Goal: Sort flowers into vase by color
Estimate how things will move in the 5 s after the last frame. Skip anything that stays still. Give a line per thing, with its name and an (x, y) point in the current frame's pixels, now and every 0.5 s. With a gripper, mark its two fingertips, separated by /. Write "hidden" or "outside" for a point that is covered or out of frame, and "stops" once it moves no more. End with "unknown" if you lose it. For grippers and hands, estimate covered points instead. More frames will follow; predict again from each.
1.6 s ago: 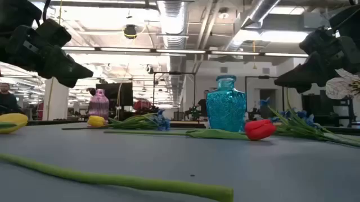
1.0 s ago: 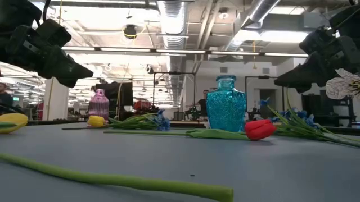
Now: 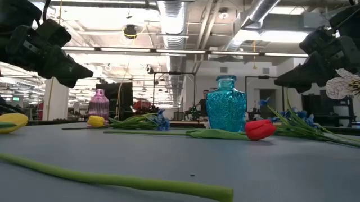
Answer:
robot's left gripper: (91, 76)/(91, 76) (91, 76)/(91, 76) (91, 76)/(91, 76) (92, 76)/(92, 76) (94, 74)/(94, 74) (102, 52)/(102, 52) (114, 40)/(114, 40) (116, 38)/(116, 36) (120, 40)/(120, 35) (121, 43)/(121, 38) (118, 47)/(118, 42)
robot's right gripper: (279, 83)/(275, 87) (279, 83)/(275, 87) (279, 83)/(275, 87) (279, 83)/(275, 87) (278, 83)/(274, 86) (264, 53)/(263, 58) (259, 34)/(257, 42) (278, 26)/(280, 35) (306, 64)/(315, 68) (302, 86)/(315, 89) (305, 116)/(328, 119)

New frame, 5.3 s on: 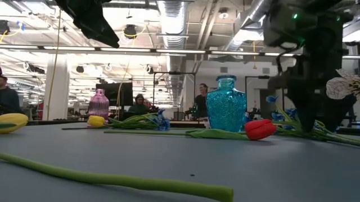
blue flower bunch: (306, 125) (296, 122) (280, 86) (261, 41) (243, 9) (223, 5) (226, 6) (224, 8) (225, 11) (228, 14) (228, 21)
robot's left gripper: (118, 47)/(117, 42) (118, 47)/(117, 42) (118, 47)/(118, 42) (114, 50)/(115, 43) (108, 54)/(112, 45) (113, 50)/(116, 37) (112, 51)/(116, 37) (113, 53)/(117, 39) (113, 58)/(117, 44) (112, 53)/(116, 40) (113, 52)/(117, 39)
robot's right gripper: (308, 135)/(331, 135) (320, 137)/(322, 137) (293, 101)/(295, 101) (264, 54)/(265, 55) (242, 14)/(242, 15) (219, 0)/(219, 1) outside outside (224, 8)/(224, 9) (225, 16)/(226, 17) (225, 33)/(225, 34)

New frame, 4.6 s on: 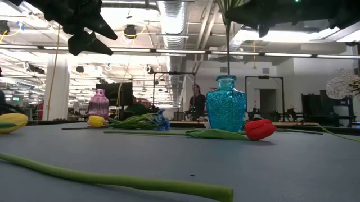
blue flower bunch: (228, 15) (228, 22) (227, 30) (227, 41) (227, 50) stops
blue flower bunch: (136, 122) (136, 122) (136, 122) (136, 122) (136, 122) (136, 122) (136, 122) (136, 122) (137, 122) (141, 123) (156, 124)
robot's left gripper: (112, 53)/(116, 40) (113, 52)/(117, 39) (113, 52)/(116, 38) (113, 52)/(116, 38) (112, 52)/(115, 38) (111, 76)/(117, 68) (110, 110)/(118, 111) (110, 121)/(117, 124) (112, 125)/(121, 126) (113, 127)/(115, 127) (126, 98)/(126, 98)
robot's right gripper: (226, 17)/(226, 18) (225, 38)/(225, 39) (221, 53)/(222, 55) (228, 54)/(230, 60) (248, 57)/(247, 69) (289, 47)/(287, 64) (289, 35)/(289, 54) (288, 35)/(289, 55) (287, 43)/(288, 61) (279, 34)/(280, 54) outside/(268, 24)

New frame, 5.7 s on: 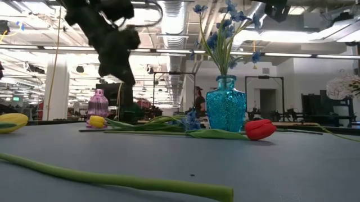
blue flower bunch: (161, 125) (161, 125) (160, 121) (161, 86) hidden hidden hidden hidden hidden hidden hidden
robot's left gripper: (133, 86)/(133, 86) (138, 125)/(142, 124) (137, 134)/(137, 134) (145, 90)/(145, 90) (150, 32)/(150, 32) outside outside outside outside outside outside
robot's right gripper: outside/(250, 1) outside/(251, 2) outside/(251, 1) outside outside outside outside outside outside outside outside

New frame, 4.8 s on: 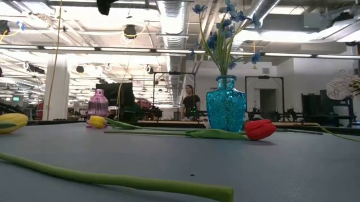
blue flower bunch: hidden (243, 7) (239, 10) (238, 14) (233, 22) (224, 33) (226, 38) (229, 35) (229, 38) (230, 40) (231, 41)
robot's left gripper: outside (137, 5)/outside (135, 16)/(135, 5) (135, 14)/(134, 4) (135, 14)/(134, 4) (134, 19)/(134, 9) (134, 19)/(134, 9) (134, 19)/(134, 8) (134, 18)/(134, 8) (133, 23)/(132, 13) (126, 38)/(123, 28)
robot's right gripper: outside outside (236, 0)/(237, 1) (232, 15)/(233, 16) (233, 30)/(233, 30) (220, 46)/(220, 47) (221, 55)/(223, 56) (224, 47)/(226, 48) (227, 49)/(230, 54) (246, 56)/(247, 63) (279, 39)/(278, 58)

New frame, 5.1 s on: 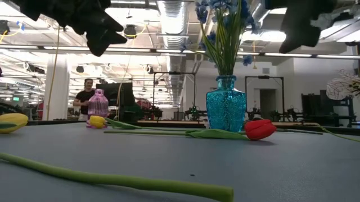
yellow tulip: (10, 123) (10, 123) (10, 123) (10, 123) (10, 123) (10, 123) (17, 119) (27, 111) (38, 103) (54, 70) (70, 31)
thick green flower stem: (117, 180) (117, 180) (117, 180) (117, 180) (117, 180) (117, 180) (117, 180) (117, 180) (117, 180) (128, 182) (142, 185)
robot's left gripper: (125, 41)/(122, 31) (110, 37)/(101, 24) (76, 36)/(61, 12) (3, 34)/outside outside outside outside outside outside (54, 48)/(54, 48) (87, 8)/(87, 8)
robot's right gripper: (285, 33)/(285, 55) outside/(322, 33) outside outside outside outside outside outside outside outside outside

